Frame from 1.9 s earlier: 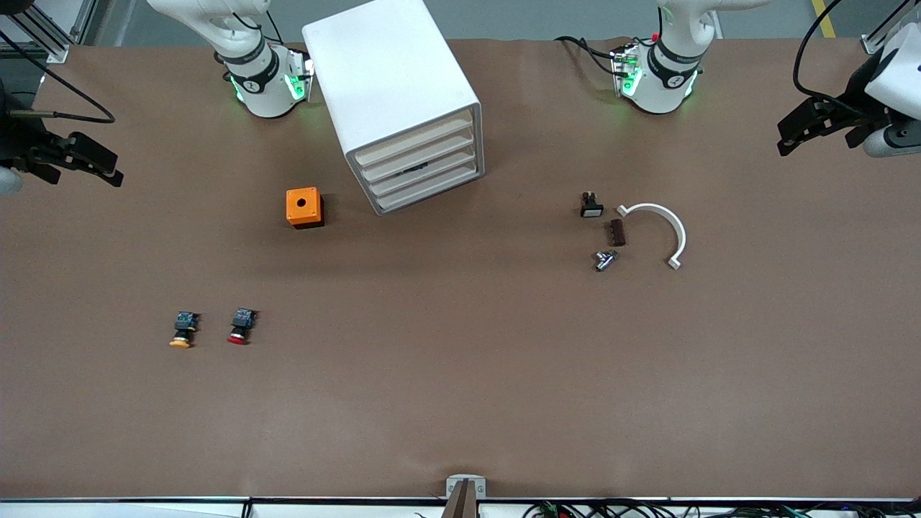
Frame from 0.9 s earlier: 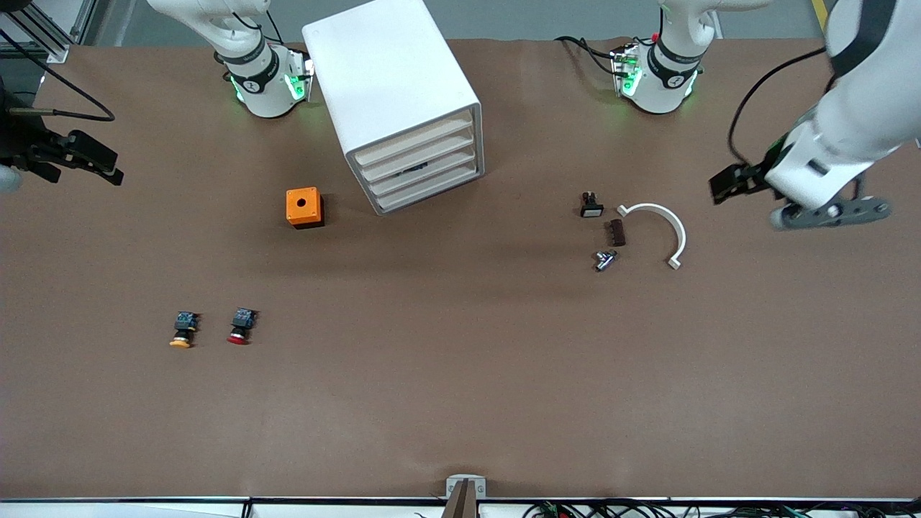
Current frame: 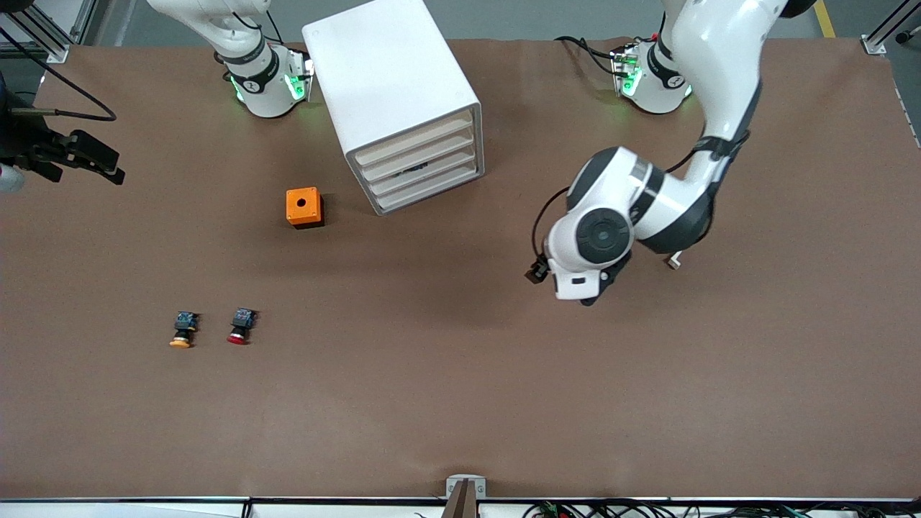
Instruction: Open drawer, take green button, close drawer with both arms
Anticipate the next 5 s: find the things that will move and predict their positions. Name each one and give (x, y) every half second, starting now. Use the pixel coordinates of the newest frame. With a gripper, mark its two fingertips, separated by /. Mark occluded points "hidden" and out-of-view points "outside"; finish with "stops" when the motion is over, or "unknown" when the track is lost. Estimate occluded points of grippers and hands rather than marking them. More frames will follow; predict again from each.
white drawer: (410, 141) (410, 141) (410, 141) (410, 141) (410, 141) (413, 148) (422, 169) (432, 189) stops
green push button: (410, 168) (410, 168) (410, 168) (410, 168) (410, 168) (413, 175) (422, 195) (430, 214) stops
robot's left gripper: (535, 267)/(562, 234) (491, 256)/(497, 217) (461, 229)/(454, 197) (445, 200)/(440, 182) (435, 179)/(431, 165) (432, 169)/(430, 165) (447, 201)/(445, 197) (455, 223)/(453, 217) (476, 262)/(469, 233) (512, 287)/(509, 249) (545, 291)/(552, 247)
robot's right gripper: (63, 177)/(121, 180) (63, 177)/(120, 180) (75, 185)/(130, 188) (82, 197)/(136, 199) (90, 221)/(140, 229) (171, 209)/(212, 233) (278, 203)/(310, 235) (371, 193)/(395, 227) (406, 186)/(427, 220) (421, 193)/(440, 225) (425, 197)/(443, 228)

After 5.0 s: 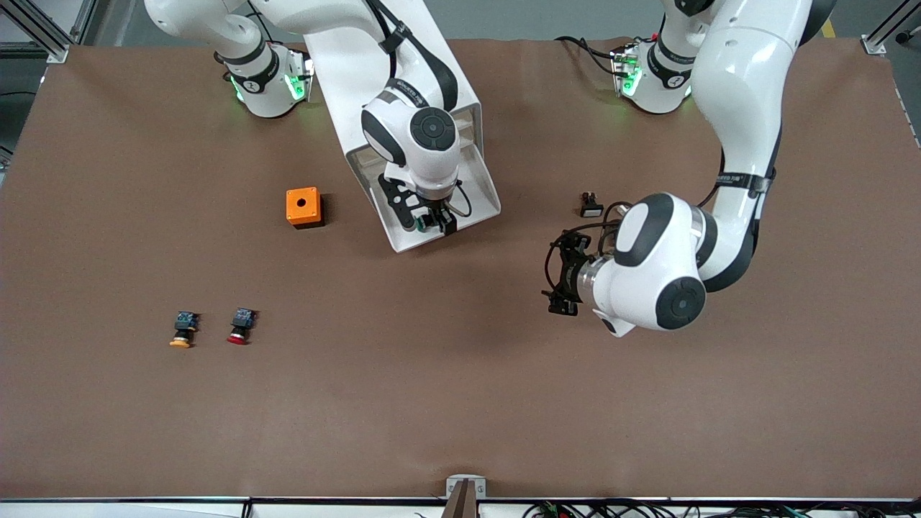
white drawer: (433, 193) (433, 193) (433, 193) (433, 193) (428, 181) (413, 148) (411, 143) stops
green push button: (432, 219) (432, 219) (414, 239) (335, 285) (305, 311) (289, 320) stops
robot's left gripper: (545, 291)/(552, 247) (549, 287)/(574, 250) (510, 271)/(542, 242) (470, 260)/(503, 239) (449, 224)/(482, 208) (430, 197)/(462, 180) (427, 197)/(454, 172) (523, 283)/(549, 249) (647, 290)/(683, 258) (757, 246)/(805, 223) (800, 168)/(860, 155)
robot's right gripper: (425, 197)/(443, 228) (432, 209)/(440, 223) (411, 226)/(420, 240) (329, 273)/(345, 282) (298, 305)/(314, 307) (278, 315)/(294, 316) (268, 317)/(291, 318) (251, 320)/(288, 322) (189, 289)/(233, 288) (120, 248)/(170, 247) (86, 223)/(141, 223)

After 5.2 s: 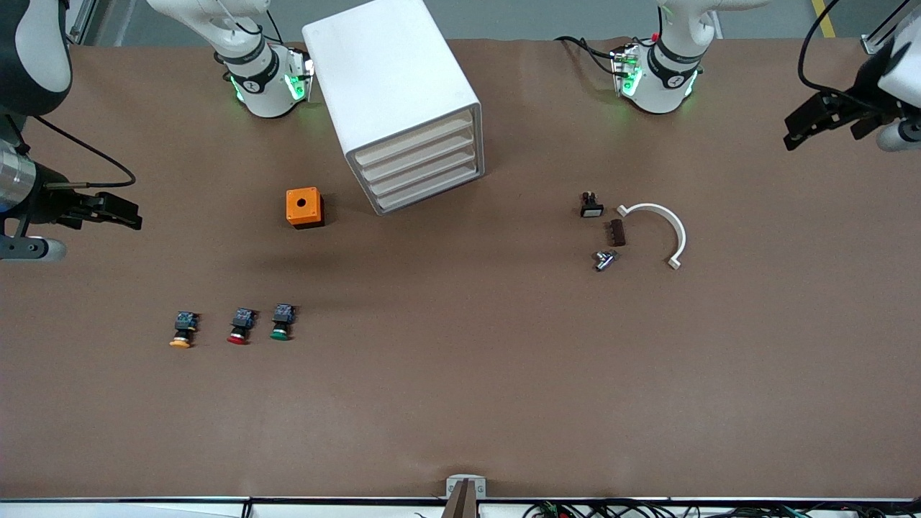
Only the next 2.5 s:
robot's left gripper: (787, 147)/(849, 136) (782, 142)/(843, 134) (777, 148)/(838, 141) (773, 149)/(834, 144) (764, 151)/(825, 147) (765, 155)/(827, 151)
robot's right gripper: (83, 224)/(138, 224) (55, 225)/(112, 227) (55, 212)/(112, 214) (66, 194)/(126, 193) (54, 180)/(114, 180) (62, 174)/(120, 174)

